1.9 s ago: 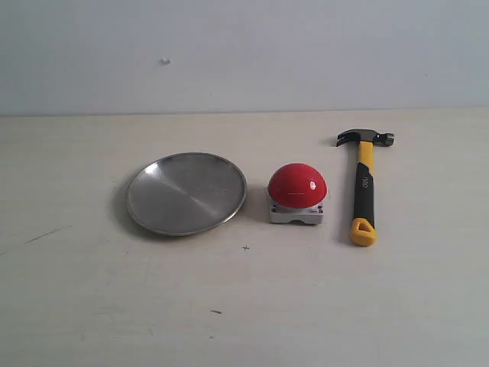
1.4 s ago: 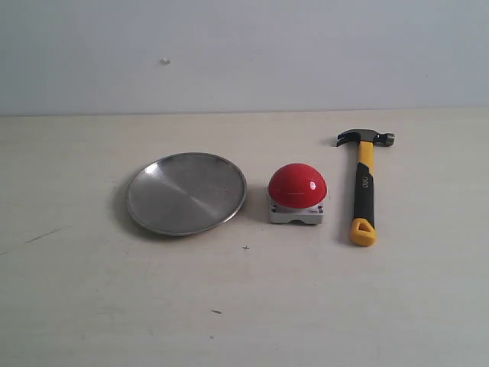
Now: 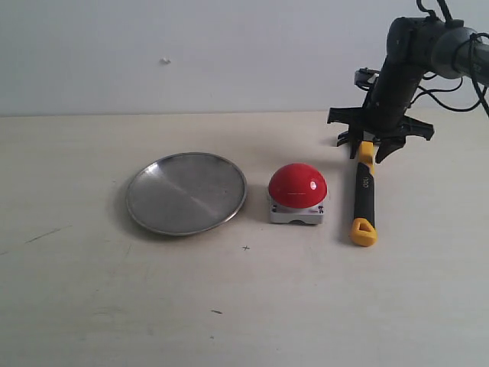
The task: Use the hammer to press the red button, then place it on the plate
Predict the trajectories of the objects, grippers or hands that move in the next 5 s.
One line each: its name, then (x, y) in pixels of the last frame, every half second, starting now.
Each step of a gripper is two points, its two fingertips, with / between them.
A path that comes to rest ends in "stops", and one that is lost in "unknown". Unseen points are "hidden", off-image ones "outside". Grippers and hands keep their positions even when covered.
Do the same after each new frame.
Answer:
yellow and black claw hammer: (364, 185) (364, 185) (363, 183) (362, 181) (368, 158) (403, 68) (445, 35) (481, 14) (481, 61) (481, 99) (472, 115)
robot's right gripper: (353, 155)/(381, 160) (354, 152)/(381, 158) (358, 158)/(385, 163) (360, 158)/(378, 161) (350, 140)/(367, 142) (384, 58)/(405, 59) outside outside (486, 72)/outside (466, 69)/outside (444, 36)/(476, 38)

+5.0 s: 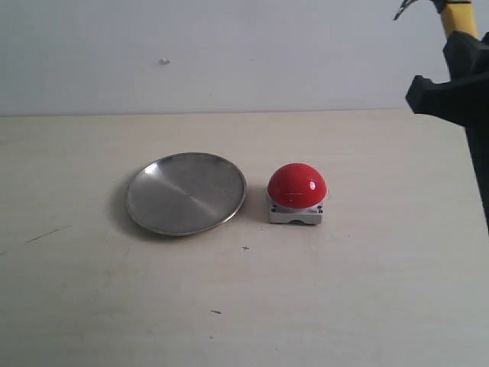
yellow and black claw hammer: (472, 115) (397, 126) (381, 138) (365, 149) (359, 150) (352, 154) (344, 149) (346, 153) (322, 157) (271, 165) (262, 182)
robot's left gripper: outside (199, 173)/(207, 173) (316, 181)/(333, 178) (353, 174)/(374, 171) (362, 181)/(388, 179) (373, 187)/(397, 185) (367, 190)/(387, 188) (363, 197)/(383, 198) (340, 180)/(359, 179) (263, 183)/(283, 188) (220, 187)/(239, 196)
robot's right gripper: (444, 36)/(476, 38) (352, 15)/(385, 17) (335, 67)/(366, 66) (333, 66)/(363, 67) (322, 70)/(352, 70) (315, 79)/(345, 77) (311, 80)/(342, 77) (320, 87)/(371, 87) (350, 106)/(404, 106) (397, 120)/(455, 119) (418, 238)/(451, 234)

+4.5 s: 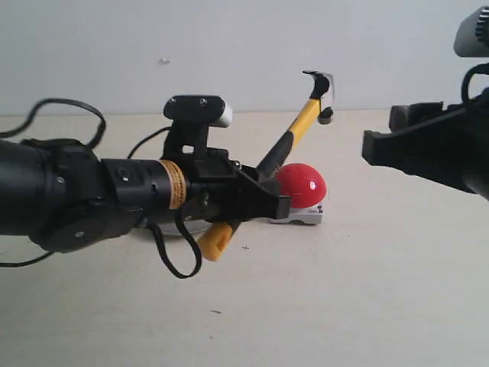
yellow and black claw hammer: (271, 165) (262, 182) (252, 199) (246, 211) (245, 215) (222, 157) (168, 152) (150, 172) (165, 180) (181, 187) (191, 194)
robot's left gripper: (263, 183)/(283, 188) (220, 187)/(239, 196) (234, 223)/(252, 232) (232, 222)/(250, 232) (235, 217)/(253, 225) (216, 174)/(235, 183) (150, 178)/(168, 184) (166, 175)/(180, 170) (194, 203)/(206, 197) (188, 207)/(200, 202) (189, 208)/(201, 204)
robot's right gripper: (397, 120)/(455, 119) (418, 238)/(451, 234) (431, 245)/(432, 245) (416, 219)/(417, 219) (416, 217)/(417, 216) (416, 216)/(417, 216) (434, 200)/(434, 200) (440, 201)/(440, 201) (439, 203)/(439, 203) stops

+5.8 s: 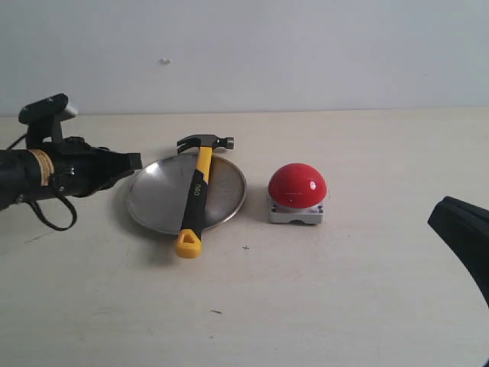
robot's left gripper: (136, 166)/(138, 166) (31, 137)/(31, 137) outside outside outside outside stops
robot's right gripper: (432, 209)/(433, 209) (430, 213)/(430, 212) (430, 213)/(430, 212) (430, 213)/(430, 213) (430, 213)/(430, 213) (473, 194)/(473, 194) outside outside outside stops

